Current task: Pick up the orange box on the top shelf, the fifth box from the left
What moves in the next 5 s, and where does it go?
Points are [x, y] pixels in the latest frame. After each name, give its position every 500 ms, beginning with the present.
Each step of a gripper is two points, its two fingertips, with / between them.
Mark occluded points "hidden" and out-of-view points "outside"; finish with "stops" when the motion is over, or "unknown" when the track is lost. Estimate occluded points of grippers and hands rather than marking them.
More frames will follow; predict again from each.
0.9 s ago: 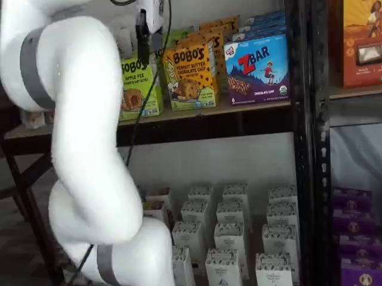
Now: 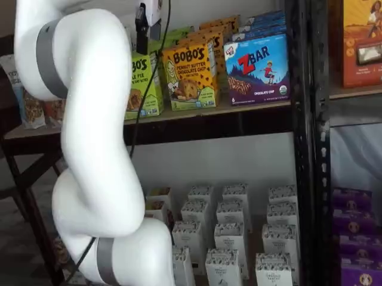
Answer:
gripper: [144, 51]/[156, 38] [149, 49]/[160, 36] [156, 50]/[166, 35] [167, 54]/[177, 38] [174, 59]/[183, 42] [178, 63]/[187, 48] [178, 65]/[187, 52] [179, 67]/[187, 55] [179, 69]/[188, 57] [181, 70]/[187, 61] [180, 70]/[187, 60]

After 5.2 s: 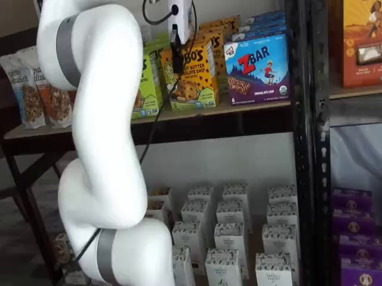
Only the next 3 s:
orange Bobo's peanut butter chocolate chip box: [190, 76] [189, 76] [189, 76] [188, 76] [187, 76] [184, 76] [180, 75]
gripper: [180, 70]/[186, 60] [180, 69]/[185, 62] [181, 69]/[186, 62] [181, 68]/[185, 62] [180, 68]/[184, 62] [175, 65]/[179, 60] [172, 65]/[176, 59]

